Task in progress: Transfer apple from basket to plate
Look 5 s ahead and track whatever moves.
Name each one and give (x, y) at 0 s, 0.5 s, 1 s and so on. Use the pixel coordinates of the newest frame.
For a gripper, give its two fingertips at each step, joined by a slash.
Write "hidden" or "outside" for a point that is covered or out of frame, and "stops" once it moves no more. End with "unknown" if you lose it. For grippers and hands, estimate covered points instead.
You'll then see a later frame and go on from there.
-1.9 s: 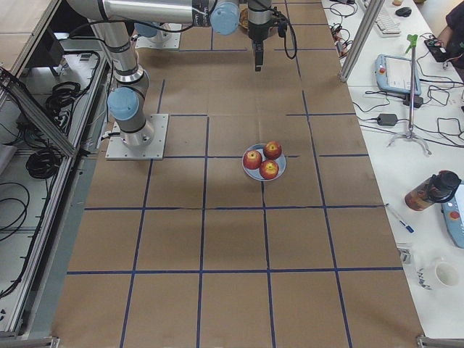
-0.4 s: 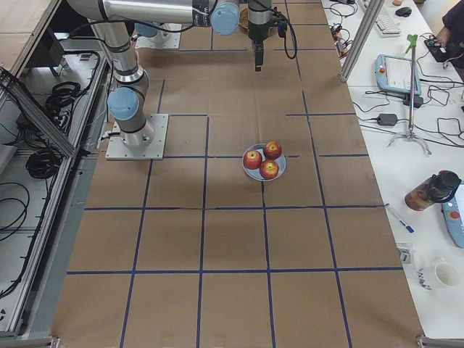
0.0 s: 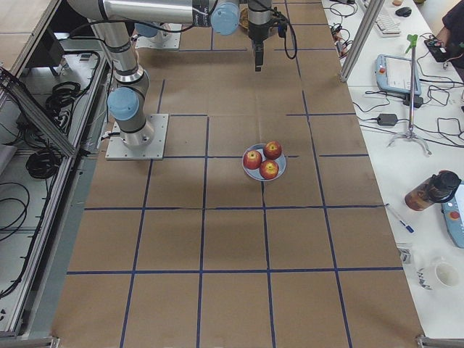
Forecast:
robot's left gripper: outside outside outside/(252, 3) (261, 6)/(258, 14) (262, 16)/(260, 23) (258, 23)/(256, 29) (257, 22)/(256, 26) (263, 18)/(262, 21) (264, 38)/(263, 43) (261, 64)/(260, 70) (259, 70)/(258, 75)

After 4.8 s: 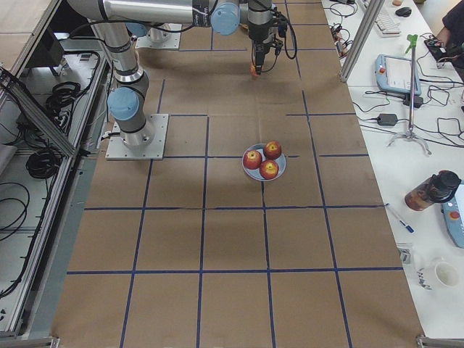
robot's left gripper: (260, 68)/(258, 74) (257, 73)/(255, 78) (258, 68)/(255, 78) (264, 34)/(262, 44) outside/(259, 5) outside stops
robot's right gripper: (257, 56)/(258, 71) (257, 56)/(258, 71) (257, 56)/(258, 71) (257, 56)/(258, 71) (260, 54)/(261, 69) (261, 50)/(261, 63) (260, 51)/(259, 63) (259, 60)/(256, 71) (256, 68)/(253, 78) (256, 71)/(254, 79) (262, 65)/(260, 72)

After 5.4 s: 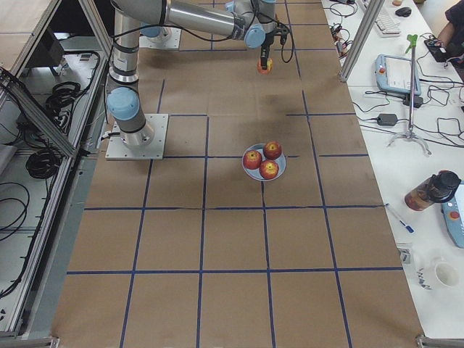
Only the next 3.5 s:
red-yellow apple: (265, 66) (270, 91) (274, 115) (271, 128) (269, 142) (267, 151) stops
robot's right gripper: (267, 65)/(266, 72) (273, 86)/(274, 94) (273, 119)/(276, 128) (270, 138)/(274, 148) (266, 146)/(270, 156) (265, 146)/(268, 157) (269, 134)/(275, 151) (272, 95)/(277, 111)

